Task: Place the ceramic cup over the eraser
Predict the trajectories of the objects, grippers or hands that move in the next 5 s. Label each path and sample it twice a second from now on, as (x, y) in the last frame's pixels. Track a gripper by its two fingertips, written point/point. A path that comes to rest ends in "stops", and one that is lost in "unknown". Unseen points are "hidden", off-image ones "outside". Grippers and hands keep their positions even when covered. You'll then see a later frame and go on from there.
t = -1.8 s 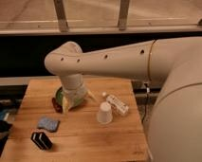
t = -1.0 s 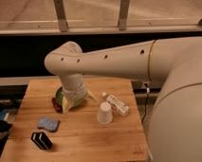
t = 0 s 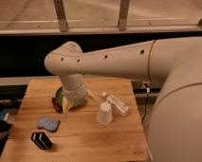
robot's right gripper: (69, 115)/(94, 103) (68, 112)/(92, 99) (81, 95)/(104, 86) (87, 92)/(110, 86) (90, 93)/(113, 86) (95, 104)/(117, 98) (96, 110)/(117, 107) (93, 113)/(114, 111) (90, 114)/(110, 111) (93, 116)/(109, 114) (99, 116)/(104, 115)

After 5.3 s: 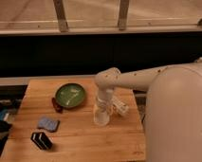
white cup: (102, 115) (100, 112) (99, 102) (90, 90) (77, 88) (68, 90) (60, 91) (53, 96) (46, 104) (35, 114) (26, 125)
robot's right gripper: (101, 116)/(102, 115) (99, 113)/(101, 113) (99, 104)/(100, 104) (91, 92)/(92, 92) (79, 89)/(80, 88) (67, 91)/(68, 90) (65, 92)/(66, 91) (61, 93)/(62, 92) (50, 102)/(51, 100) (40, 111)/(41, 110) (30, 123)/(31, 121)

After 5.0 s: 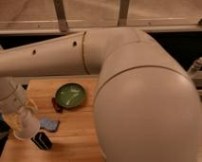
white cup: (26, 125) (33, 128) (33, 128) (33, 128) (33, 128) (33, 128) (41, 129) (40, 129) (38, 130) (38, 131) (39, 132)
robot's right gripper: (30, 123)/(31, 121) (36, 127)/(37, 125) (39, 128)/(41, 125) (39, 128)/(41, 125) (39, 128)/(41, 125) (39, 128)/(41, 125) (46, 128)/(47, 126) (47, 129)/(48, 127) (42, 129)/(43, 127) (43, 135)/(49, 126) (38, 144)/(55, 120)

